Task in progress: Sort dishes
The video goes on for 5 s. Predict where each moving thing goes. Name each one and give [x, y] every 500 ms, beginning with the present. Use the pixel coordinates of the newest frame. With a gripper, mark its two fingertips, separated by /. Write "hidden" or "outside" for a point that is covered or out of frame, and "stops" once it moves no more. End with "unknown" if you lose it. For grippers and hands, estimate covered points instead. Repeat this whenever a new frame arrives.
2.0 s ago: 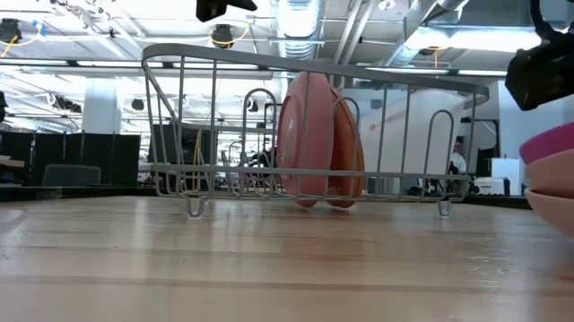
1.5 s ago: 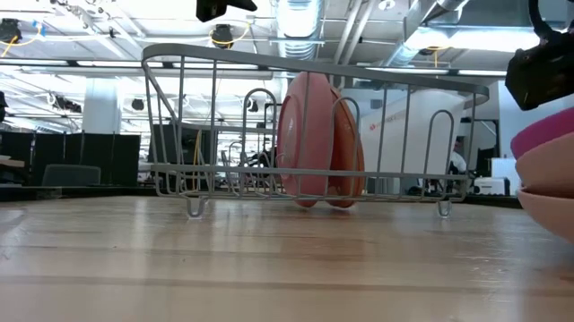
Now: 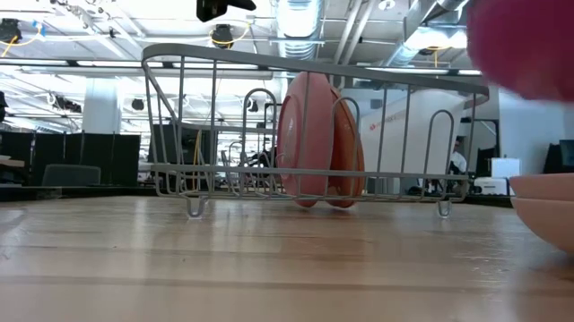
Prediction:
magenta plate: [540, 41] hidden hidden hidden hidden hidden hidden hidden hidden [353, 2] [359, 4]
robot's left gripper: [255, 9]/outside [258, 9]/outside outside outside outside outside outside outside outside outside outside
robot's right gripper: outside outside outside outside outside outside outside outside outside [389, 20]/[389, 20] [384, 22]/[384, 22]

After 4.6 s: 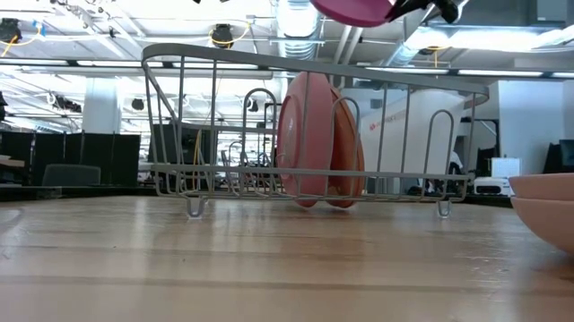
magenta plate: [353, 2] [360, 5] [367, 7] hidden hidden hidden hidden hidden hidden [373, 0] [369, 0]
robot's right gripper: [388, 20]/[388, 20] [385, 25]/[385, 25] [403, 48]/[403, 48] [391, 17]/[391, 17] outside outside outside outside outside outside [396, 3]/[396, 3]

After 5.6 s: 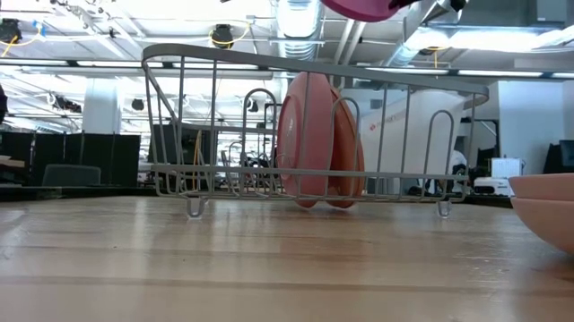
magenta plate: [361, 0] [356, 0] [348, 0] [342, 2] [336, 6] [330, 10] [328, 9] [330, 2] hidden hidden hidden
robot's left gripper: outside outside outside outside outside [290, 8]/[295, 4] [288, 4]/[289, 3] [285, 2]/[286, 1] outside outside outside
robot's right gripper: [391, 8]/[391, 8] [384, 10]/[384, 10] [377, 12]/[377, 12] [376, 14]/[376, 14] [371, 20]/[371, 20] [371, 21]/[371, 21] [371, 21]/[372, 22] [374, 17]/[384, 26] [400, 12]/[411, 25] outside outside

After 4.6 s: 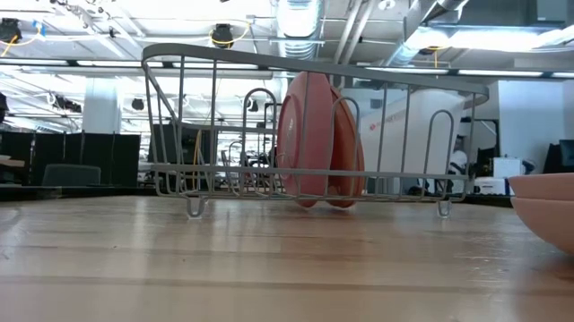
magenta plate: hidden hidden hidden hidden hidden [268, 0] [250, 0] [260, 0] [272, 0] [256, 2] [228, 22]
robot's left gripper: outside outside outside outside outside outside [236, 13]/outside outside outside outside outside

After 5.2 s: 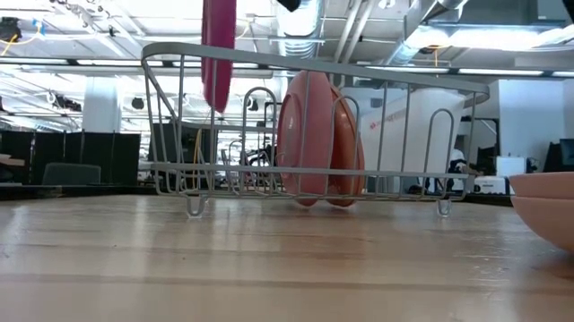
magenta plate: [219, 39] [270, 57] [297, 47] [312, 18] [314, 0] [297, 0] [305, 0] [354, 0] [358, 0] [333, 0] [298, 0]
pink plate: [306, 139] [306, 139] [330, 139] [315, 139] [306, 139] stops
orange plate: [339, 145] [339, 145] [353, 147] [344, 146] [339, 145] stops
robot's right gripper: outside [247, 19]/[247, 19] [258, 5]/[258, 5] outside outside outside outside outside outside outside outside

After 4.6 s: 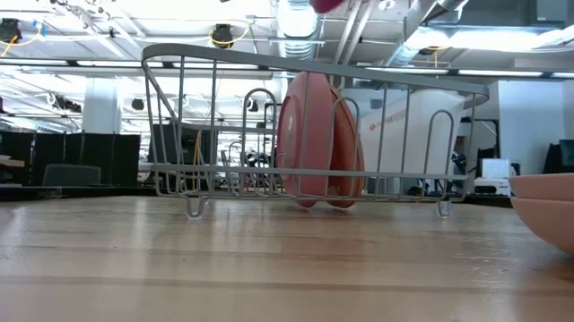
magenta plate: [328, 0] [291, 0] [269, 1] [254, 13] [279, 41] [283, 49] [270, 64] [270, 75] [279, 84] [288, 92] [293, 99]
pink plate: [306, 139] [306, 139] [306, 139] [307, 139] [312, 138] [308, 138] [306, 138] [309, 138] [315, 137] [321, 137] [324, 137]
orange plate: [339, 145] [339, 145] [339, 145] [339, 145] [339, 145] [339, 145] [339, 145] [342, 145] [347, 144] [352, 144] [354, 144]
grey wire dish rack: [314, 130] [314, 130] [314, 130] [314, 130] [314, 130] [314, 130] [314, 130] [318, 130] [325, 130] [332, 131] [337, 131]
robot's right gripper: outside outside outside outside outside [273, 6]/[273, 6] [256, 25]/[256, 25] [259, 31]/[259, 31] [261, 36]/[261, 36] [264, 50]/[264, 50] [269, 55]/[269, 56]

